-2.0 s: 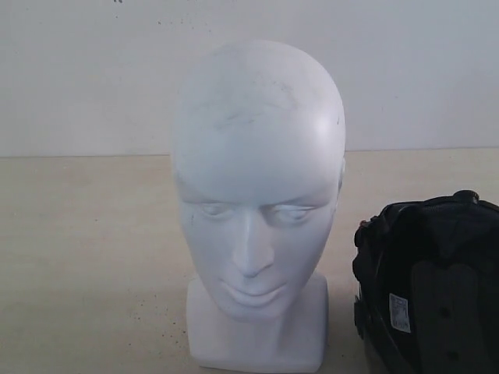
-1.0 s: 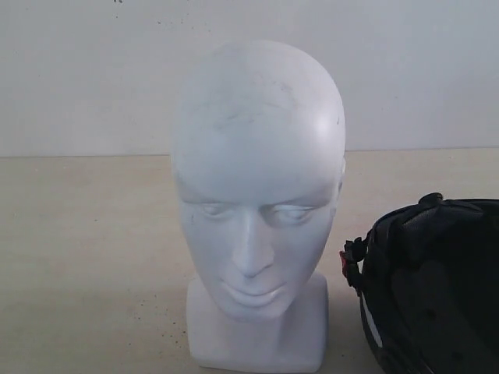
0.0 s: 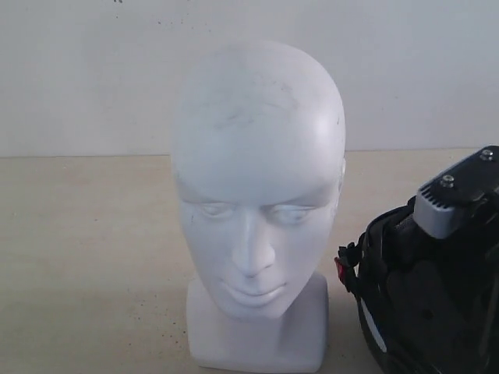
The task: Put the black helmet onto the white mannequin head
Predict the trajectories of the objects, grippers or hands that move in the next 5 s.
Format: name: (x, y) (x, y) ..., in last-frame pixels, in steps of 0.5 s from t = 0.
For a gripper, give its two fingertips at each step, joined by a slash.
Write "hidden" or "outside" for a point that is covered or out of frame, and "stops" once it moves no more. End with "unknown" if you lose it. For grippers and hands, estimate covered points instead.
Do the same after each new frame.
black helmet with tinted visor: (440, 290) (439, 290) (440, 290) (440, 290) (440, 290) (440, 290) (440, 290) (438, 291) (444, 287) (453, 284) (454, 283)
right gripper: outside (413, 366)/(441, 343) (391, 359)/(426, 325) (376, 345)/(411, 316) (369, 336)/(404, 310) (368, 332)/(401, 307) (366, 327)/(398, 304) (370, 327)/(394, 310) (383, 318)/(400, 305) (398, 311)/(412, 302) (400, 309)/(413, 300)

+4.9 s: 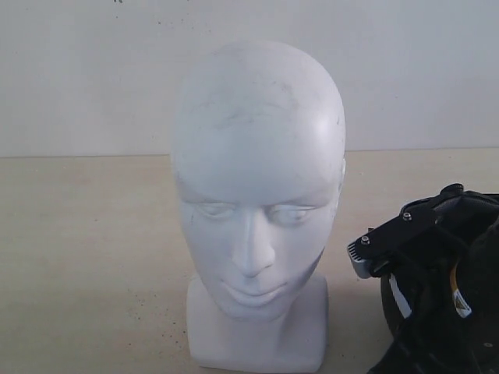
black helmet with tinted visor: (454, 284) (455, 282) (460, 222) (483, 157) (478, 82) (407, 16) hidden hidden (98, 36) (84, 58) (69, 81)
right gripper: (400, 310)/(413, 301) (399, 304)/(412, 295) (405, 230)/(417, 222) (451, 168)/(463, 160) outside outside outside outside outside outside outside

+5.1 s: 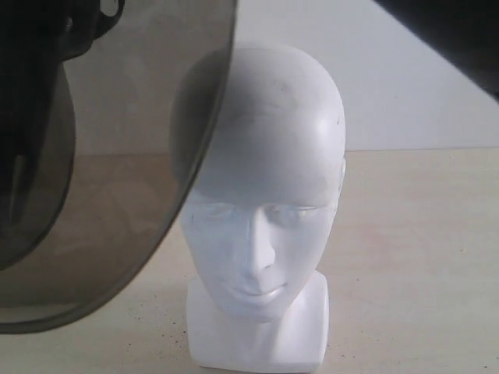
black helmet with tinted visor: (66, 86) (74, 74) (78, 78) (90, 70) (99, 54) (112, 55) (138, 76) (164, 97) (178, 97) (188, 100) (198, 105)
right gripper: outside outside outside outside outside outside outside (187, 4)/(203, 4) (212, 4)/(225, 7) (221, 2)/(234, 8) (230, 5)/(244, 14)

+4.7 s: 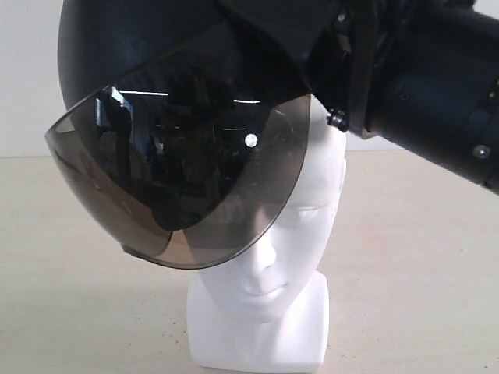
black helmet with tinted visor: (191, 101) (202, 108) (213, 116) (226, 130) (238, 144) (246, 154) (248, 158) (246, 159) stops
left gripper: outside outside outside outside outside outside (266, 0)/(254, 0) (286, 0)/(274, 0) (290, 0)/(279, 0) (295, 0)/(284, 0) (296, 0)/(285, 0)
right gripper: (220, 0)/(234, 8) (237, 9)/(250, 19) (256, 23)/(269, 34) (283, 57)/(296, 69) (310, 92)/(323, 104) (328, 115)/(341, 126) (335, 119)/(349, 130) (354, 119)/(370, 133) (377, 109)/(390, 119) (399, 99)/(409, 104) (394, 81)/(402, 91)

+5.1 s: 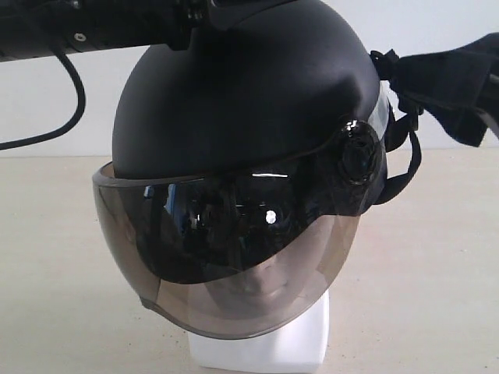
right gripper: (390, 72)/(398, 82) outside outside outside outside outside outside outside (407, 131)/(430, 97) (399, 125)/(417, 93) (390, 139)/(398, 107)

